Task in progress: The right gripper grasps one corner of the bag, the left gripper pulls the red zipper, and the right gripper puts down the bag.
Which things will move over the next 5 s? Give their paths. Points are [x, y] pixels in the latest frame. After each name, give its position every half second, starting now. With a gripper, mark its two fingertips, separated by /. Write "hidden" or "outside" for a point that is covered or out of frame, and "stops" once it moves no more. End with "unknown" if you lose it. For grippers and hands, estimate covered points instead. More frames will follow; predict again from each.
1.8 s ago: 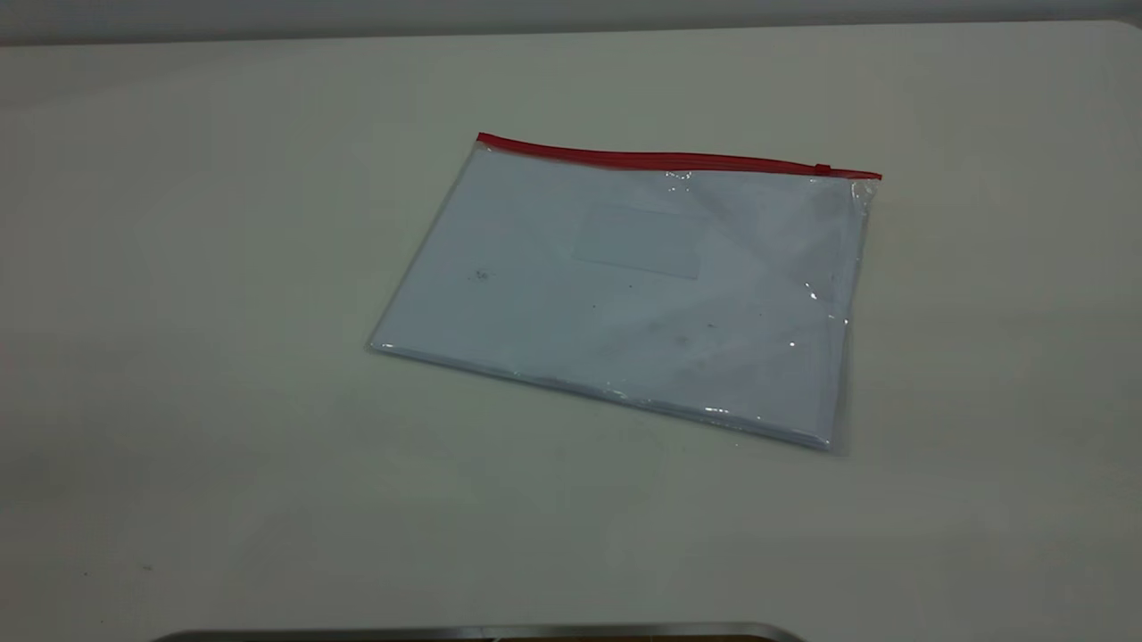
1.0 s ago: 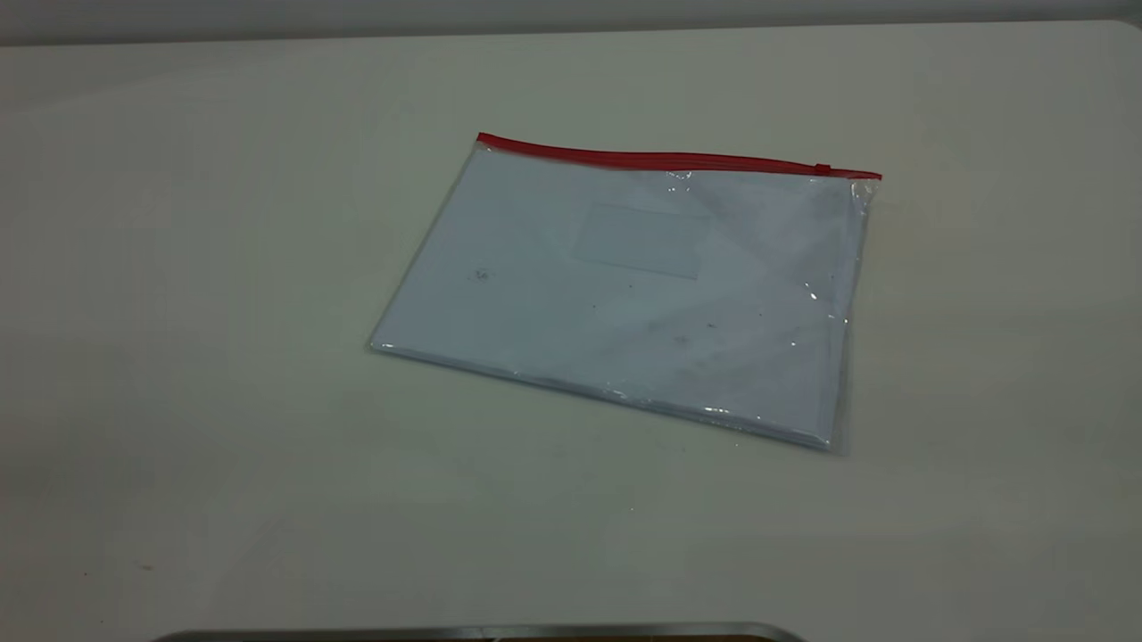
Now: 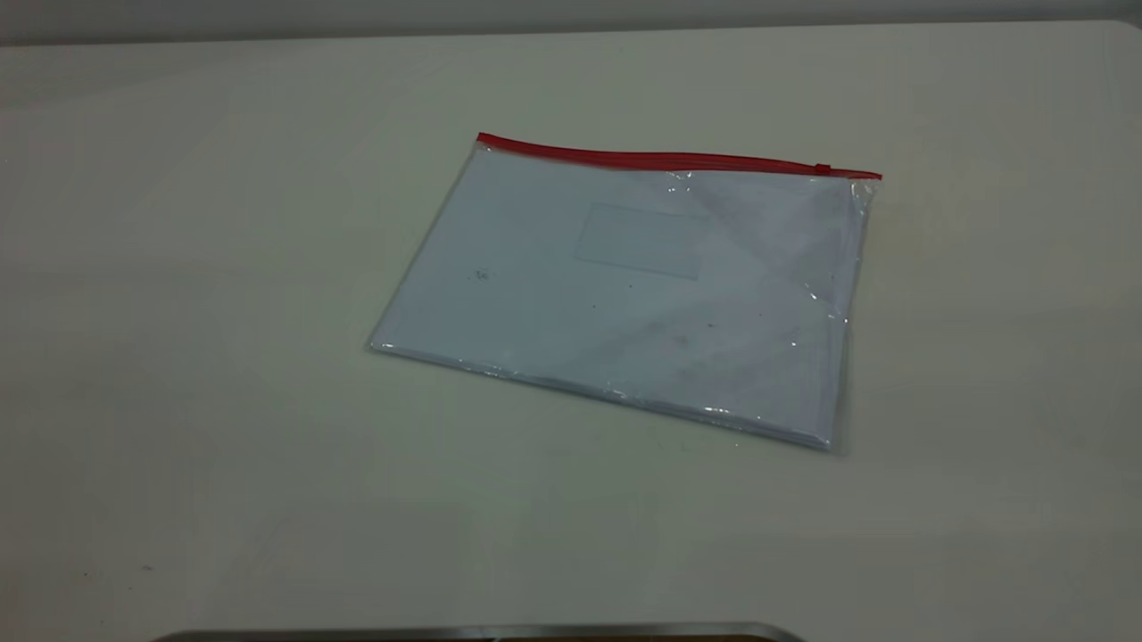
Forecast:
clear plastic bag with red zipper: [646, 280] [646, 280] [646, 280] [646, 280] [646, 280] [646, 280] [646, 280] [646, 280] [641, 277] [621, 274] [541, 311]
robot's left gripper: outside outside outside outside outside outside outside outside outside outside [426, 70]/[449, 103]
robot's right gripper: outside outside outside [1088, 47]/outside [907, 104]/[970, 110] [835, 156]/[880, 168] [861, 186]/[899, 199] [834, 198]/[866, 212] [793, 199]/[818, 211] [782, 165]/[783, 165] [668, 178]/[669, 177]

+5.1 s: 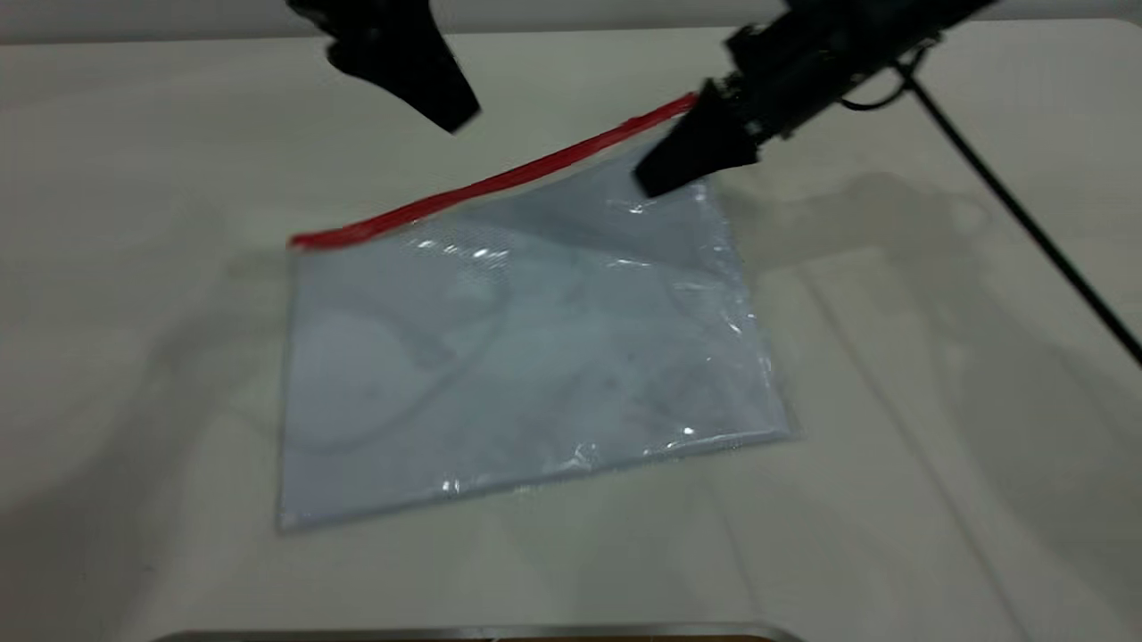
clear plastic bag with red zipper: [519, 326] [461, 326] [460, 325] [462, 324] [465, 323] [466, 323] [496, 294] [604, 233] [663, 237] [695, 274] [698, 283]
robot's left gripper: [447, 80]/[465, 118] [531, 55]/[546, 102] [543, 56]/[565, 100] [549, 76]/[568, 109] [552, 102]/[561, 118] [572, 92]/[578, 101] [576, 90]/[578, 93] [494, 96]/[496, 99] [409, 158]/[411, 161] [382, 164]/[395, 178] outside
robot's right gripper: [645, 183]/[646, 182] [562, 149]/[562, 147] [562, 147]/[562, 145] [562, 147]/[562, 146] [563, 148]/[563, 146] [564, 149]/[564, 147] [598, 126]/[598, 125] [745, 65]/[745, 65] [805, 71]/[805, 71] [821, 76]/[832, 77] outside

